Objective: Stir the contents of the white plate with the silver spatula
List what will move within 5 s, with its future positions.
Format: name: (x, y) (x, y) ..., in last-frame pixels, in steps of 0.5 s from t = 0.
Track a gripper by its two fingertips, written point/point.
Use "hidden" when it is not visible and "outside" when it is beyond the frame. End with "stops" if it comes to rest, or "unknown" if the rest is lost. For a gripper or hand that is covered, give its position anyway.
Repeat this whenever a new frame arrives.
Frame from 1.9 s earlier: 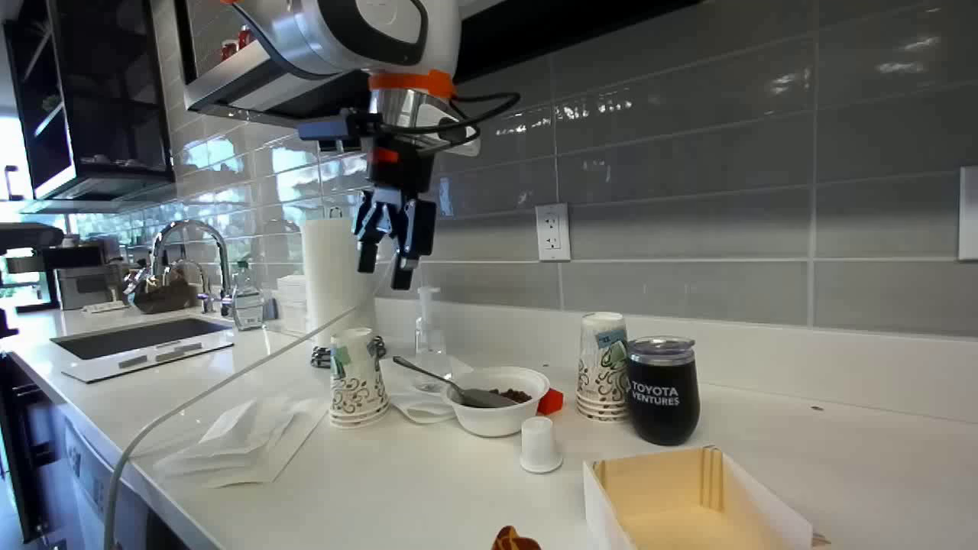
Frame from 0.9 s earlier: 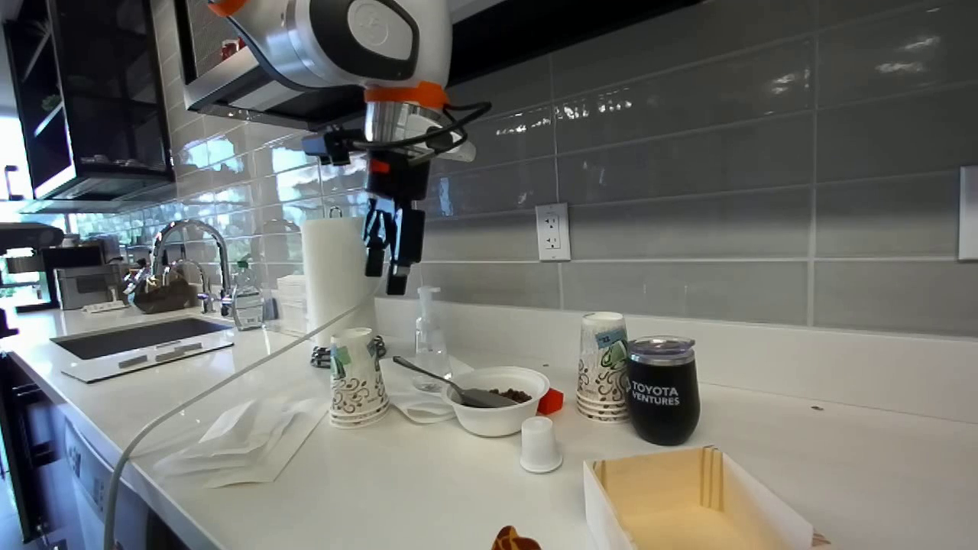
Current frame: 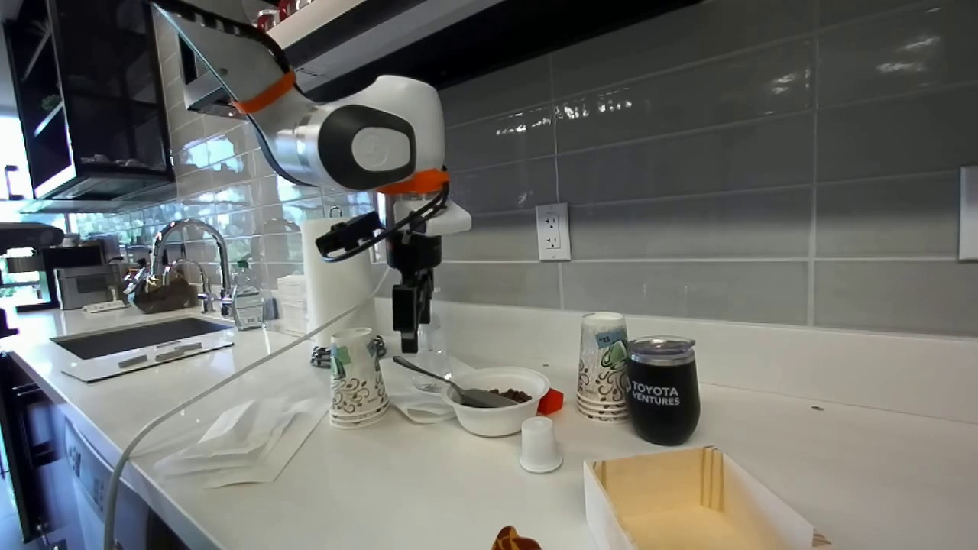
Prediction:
silver spatula: (462, 387) (462, 387) (462, 387) (461, 387) (460, 387) (458, 381) (454, 361) stops
gripper: (412, 351)/(422, 324) (411, 381)/(428, 354) (411, 387)/(428, 360) (416, 386)/(424, 374) (418, 383)/(421, 379) (415, 373)/(418, 369) (408, 342)/(410, 337) (414, 333)/(417, 329) (414, 349)/(417, 344) (414, 342)/(418, 338) (416, 336)/(420, 332)

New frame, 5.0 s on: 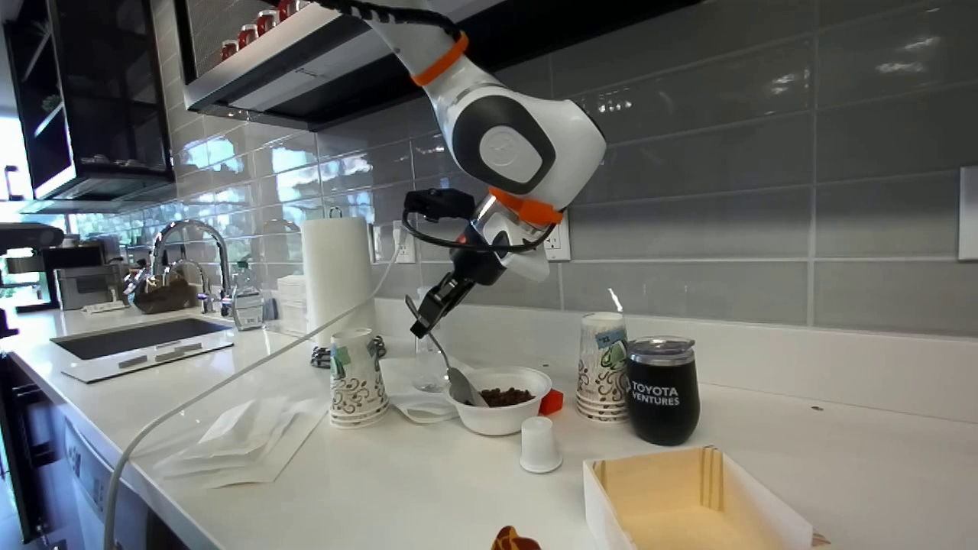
silver spatula: (452, 365) (479, 368) (477, 364) (453, 361) (463, 365) (496, 369) (476, 363) (440, 355) (443, 361) (477, 371) (480, 370)
white bowl with dark beans: (498, 400) (513, 403) (518, 403) (513, 403) (521, 403) (543, 403) (540, 403) (521, 403) (510, 404) (525, 403) (529, 402)
gripper: (416, 336)/(420, 332) (443, 340)/(447, 337) (439, 334)/(443, 330) (409, 331)/(413, 327) (428, 335)/(432, 332) (457, 340)/(462, 337) (436, 333)/(439, 329) (392, 321)/(396, 318) (393, 325)/(397, 322) (442, 345)/(445, 342) (439, 344)/(442, 339)

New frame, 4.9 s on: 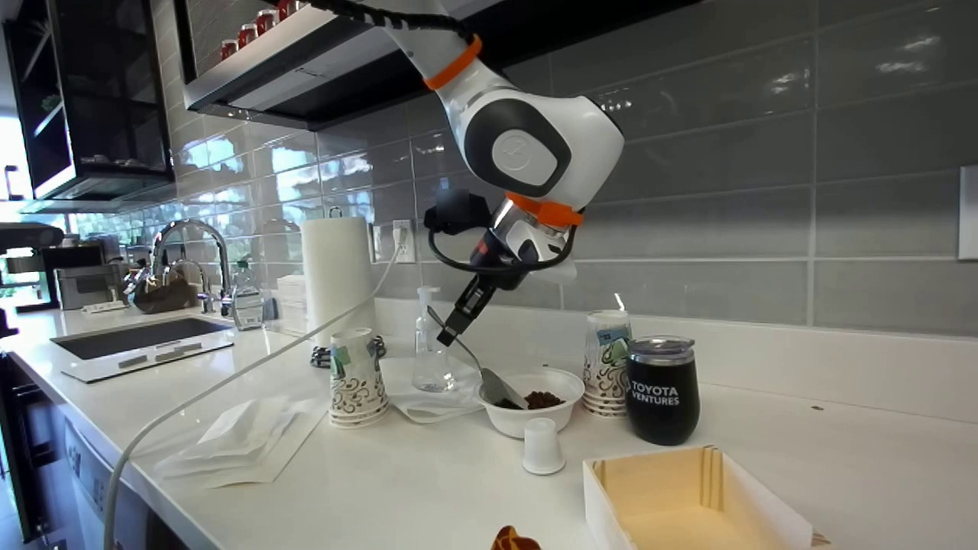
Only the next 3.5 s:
silver spatula: (484, 371) (453, 364) (465, 367) (481, 371) (497, 374) (503, 378) (510, 383) (516, 387)
white bowl with dark beans: (530, 402) (523, 402) (531, 402) (541, 403) (550, 403) (555, 404) (560, 404) (564, 405)
gripper: (443, 344)/(446, 340) (406, 338)/(409, 334) (424, 343)/(428, 340) (464, 354)/(468, 350) (450, 350)/(453, 346) (469, 355)/(473, 350) (475, 372)/(479, 367) (465, 385)/(482, 363)

